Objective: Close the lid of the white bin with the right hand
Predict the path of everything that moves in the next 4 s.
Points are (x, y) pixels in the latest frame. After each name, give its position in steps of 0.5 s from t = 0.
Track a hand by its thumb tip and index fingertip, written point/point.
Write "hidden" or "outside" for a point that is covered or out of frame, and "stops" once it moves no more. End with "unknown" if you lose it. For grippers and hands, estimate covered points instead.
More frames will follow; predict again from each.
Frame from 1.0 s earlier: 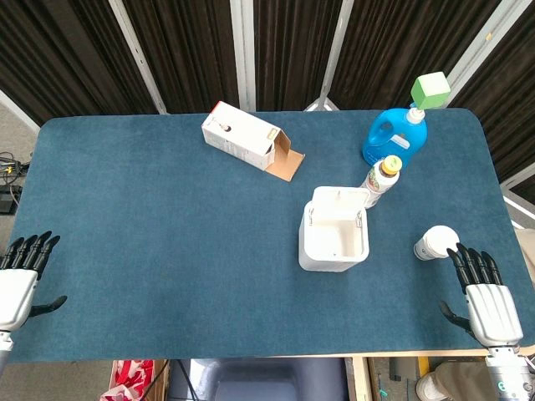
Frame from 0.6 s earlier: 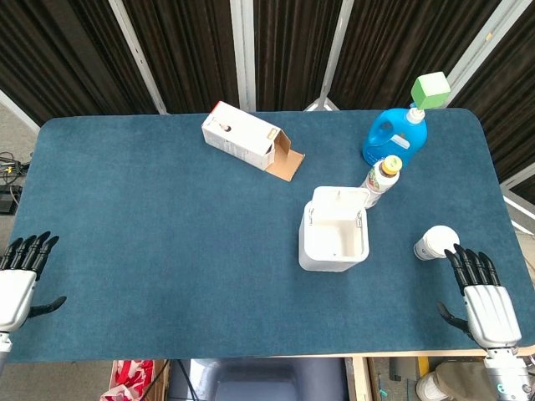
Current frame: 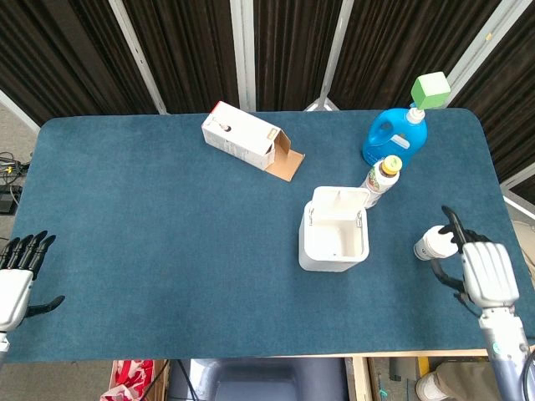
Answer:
white bin lid: (339, 203) (339, 203) (339, 203) (339, 205) (337, 218) (337, 227) stops
right robot hand: (433, 261)/(444, 207) (413, 206)/(404, 169) (375, 202)/(364, 170) (369, 210)/(354, 188) (365, 234)/(347, 215) (357, 258)/(339, 239) (352, 267)/(334, 247) (350, 267)/(333, 246) (383, 246)/(376, 201)

